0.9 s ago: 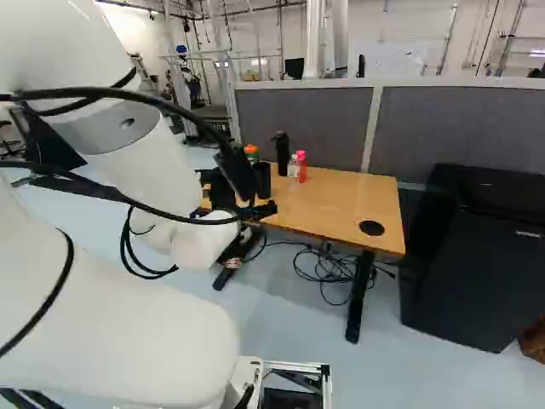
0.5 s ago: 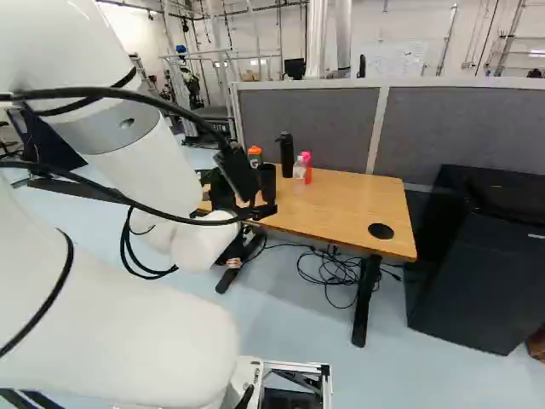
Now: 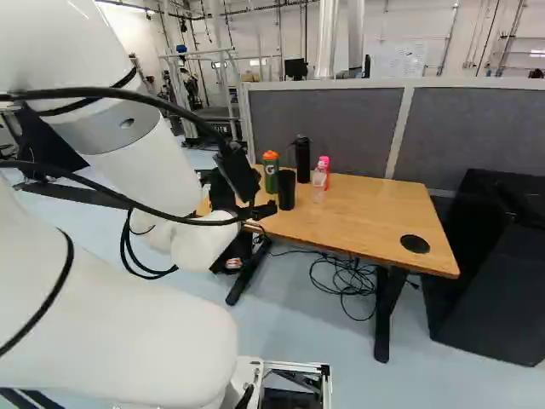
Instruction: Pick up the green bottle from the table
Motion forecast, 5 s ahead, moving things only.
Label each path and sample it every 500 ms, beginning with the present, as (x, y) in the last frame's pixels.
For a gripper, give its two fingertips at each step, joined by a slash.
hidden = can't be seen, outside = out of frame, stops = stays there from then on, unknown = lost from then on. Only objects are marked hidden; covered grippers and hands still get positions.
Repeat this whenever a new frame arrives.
green bottle with orange cap: (272, 172) (290, 181) (296, 184) (303, 188) (307, 191) (307, 191) (307, 191) (307, 191) (307, 190) (306, 188) (306, 182)
black robot gripper: (276, 208)/(241, 187) (276, 208)/(241, 187) (277, 205)/(244, 184) (278, 201)/(248, 181) (281, 198)/(253, 179) (293, 197)/(269, 179) (308, 195)/(286, 180) (314, 191)/(296, 178) (317, 186)/(302, 177) (317, 183)/(304, 176) (317, 178)/(304, 171)

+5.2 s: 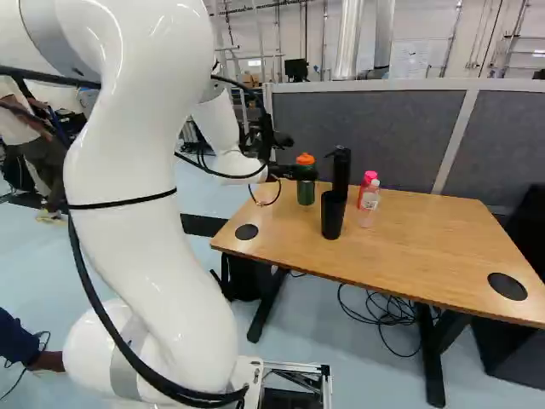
green bottle with orange cap: (306, 179) (300, 174) (295, 168) (292, 166) (290, 168) (289, 169) (286, 171) (280, 176) (272, 185) (263, 195) (255, 207)
black robot gripper: (317, 176)/(304, 168) (312, 170)/(299, 163) (308, 164)/(294, 157) (304, 162)/(290, 155) (303, 164)/(289, 157) (302, 166)/(287, 158) (299, 168)/(284, 161) (293, 173)/(278, 166) (285, 181)/(270, 173) (276, 192)/(261, 184) (269, 202)/(253, 193)

